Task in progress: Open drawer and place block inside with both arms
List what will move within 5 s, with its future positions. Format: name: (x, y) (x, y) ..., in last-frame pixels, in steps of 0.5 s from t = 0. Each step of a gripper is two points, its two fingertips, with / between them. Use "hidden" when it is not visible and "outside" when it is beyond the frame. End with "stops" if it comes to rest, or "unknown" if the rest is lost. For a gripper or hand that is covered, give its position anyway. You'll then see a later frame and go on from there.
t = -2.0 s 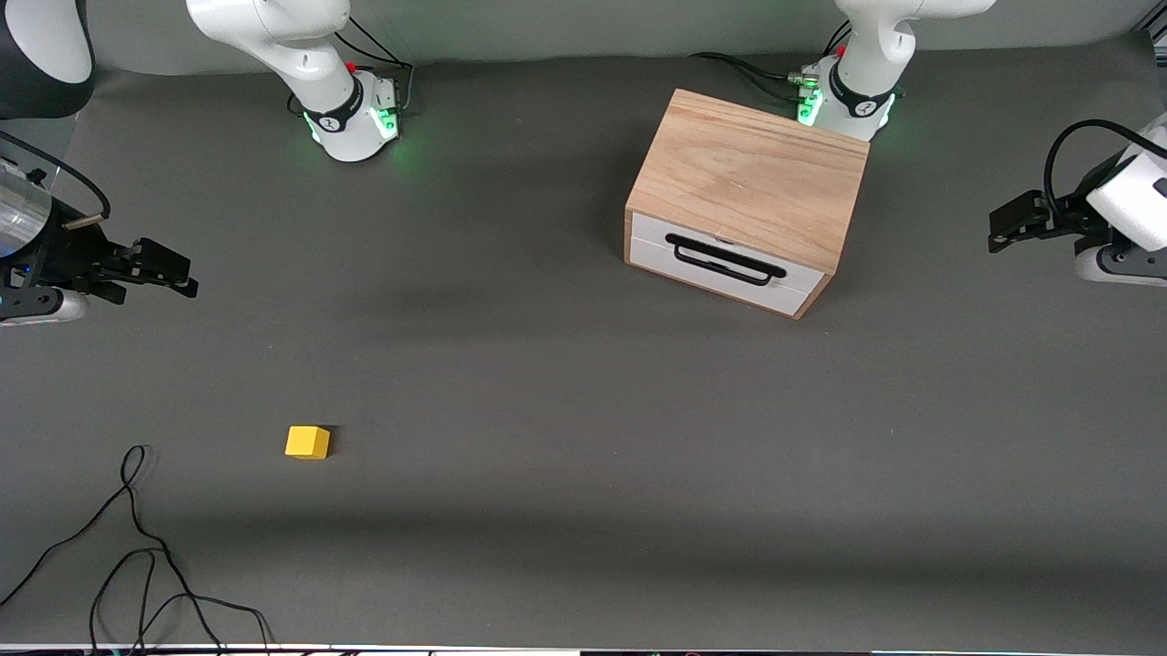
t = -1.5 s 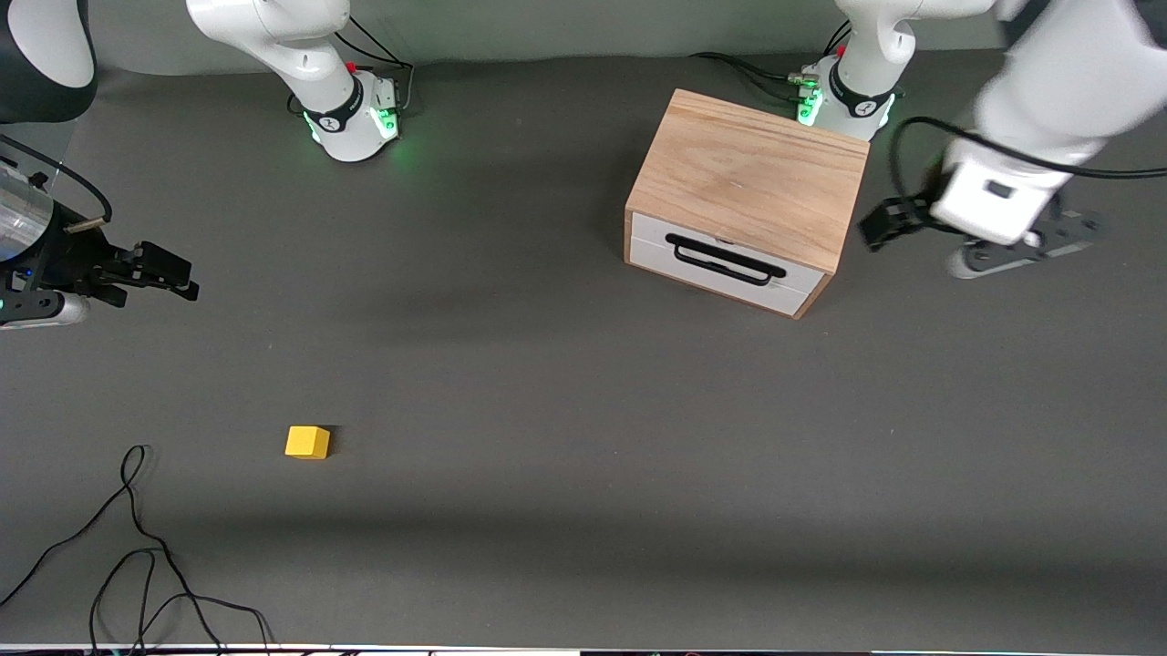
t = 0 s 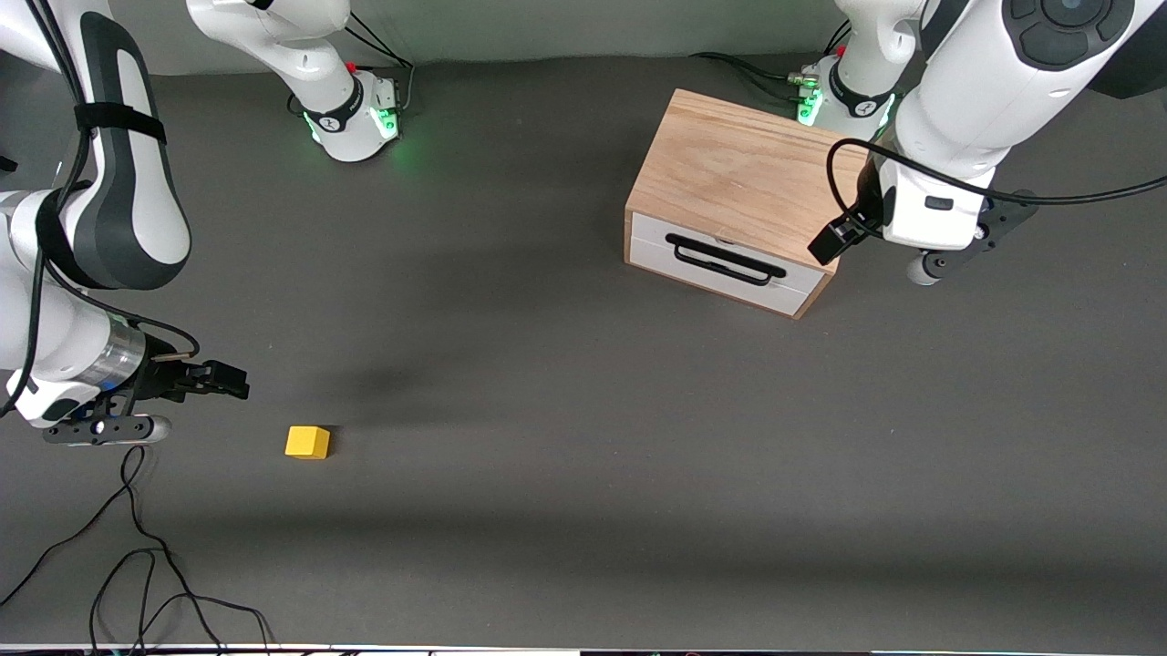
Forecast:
robot's left gripper: (824, 257)/(881, 216) (823, 258)/(878, 216) (823, 258)/(878, 216) (819, 262)/(871, 216) (818, 265)/(868, 217) (818, 265)/(868, 217) (815, 268)/(861, 217) (812, 271)/(855, 218) (745, 286)/(773, 228) (738, 288)/(765, 230) (714, 317)/(736, 262)
robot's right gripper: (185, 395)/(243, 393) (197, 400)/(254, 398) (206, 409)/(262, 406) (208, 415)/(263, 413) (206, 419)/(262, 417) (208, 424)/(263, 422) (211, 425)/(266, 423) (232, 438)/(285, 436) (246, 440)/(298, 438) (262, 441)/(311, 439) (274, 441)/(322, 439)

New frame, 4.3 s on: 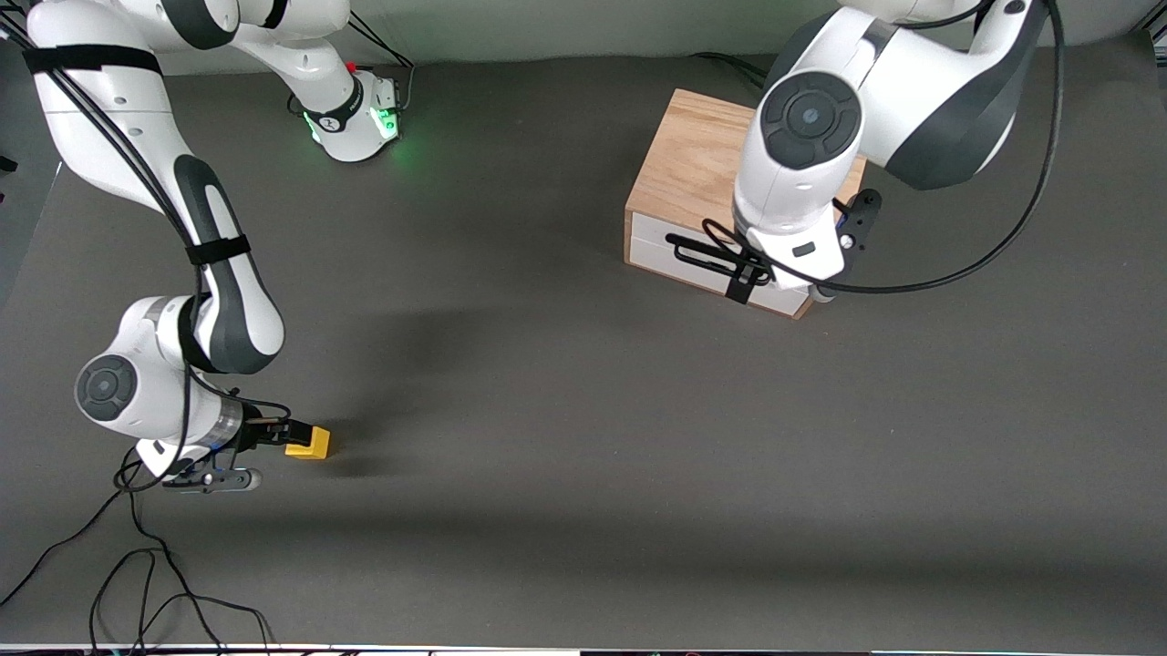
yellow block: (308, 441) (308, 441) (308, 441) (308, 441) (303, 446) (292, 449) (265, 447) (237, 444) (279, 401) (321, 358) (381, 323)
white-fronted wooden drawer: (735, 230) (735, 230) (735, 230) (735, 230) (735, 230) (734, 233) (729, 245) (724, 257) (719, 269) (714, 282) (711, 290)
robot's left gripper: (743, 287)/(770, 228) (724, 309)/(748, 253) (704, 319)/(725, 268) (705, 314)/(725, 265) (704, 313)/(725, 265) (704, 318)/(724, 271) (698, 333)/(717, 285) (689, 356)/(709, 308) (685, 364)/(704, 317) (678, 382)/(697, 334) (672, 402)/(690, 353)
robot's right gripper: (256, 443)/(306, 441) (271, 440)/(319, 438) (278, 444)/(325, 442) (279, 446)/(325, 444) (289, 448)/(319, 447) (281, 463)/(309, 462) (252, 465)/(282, 463) (222, 452)/(255, 450) (202, 401)/(238, 397) (256, 359)/(293, 360) (357, 324)/(394, 330)

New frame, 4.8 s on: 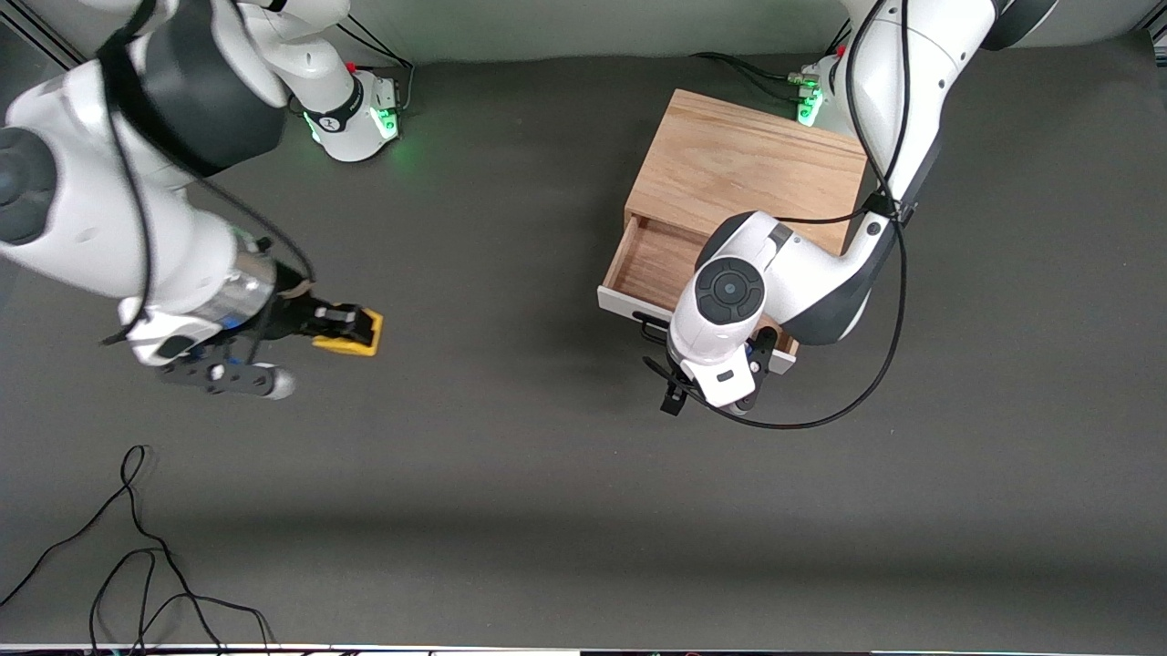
yellow block: (348, 330) (444, 310) (536, 292) hidden hidden (689, 272) stops
robot's left gripper: (672, 399)/(691, 351) (670, 414)/(688, 365) (735, 455)/(752, 401) (897, 417)/(936, 369) (1009, 337)/(1073, 316) (1017, 303)/(1092, 304) (1012, 279)/(1092, 283) (1012, 270)/(1095, 275) (1003, 274)/(1086, 282) (1002, 266)/(1085, 274) (1003, 248)/(1086, 254)
robot's right gripper: (330, 335)/(367, 339) (424, 304)/(461, 312) (525, 287)/(561, 296) (620, 271)/(653, 280) (660, 266)/(691, 272) (666, 275)/(696, 282) (673, 273)/(702, 280) (668, 275)/(709, 284) (658, 282)/(711, 293) (514, 354)/(575, 366) (266, 389)/(325, 405)

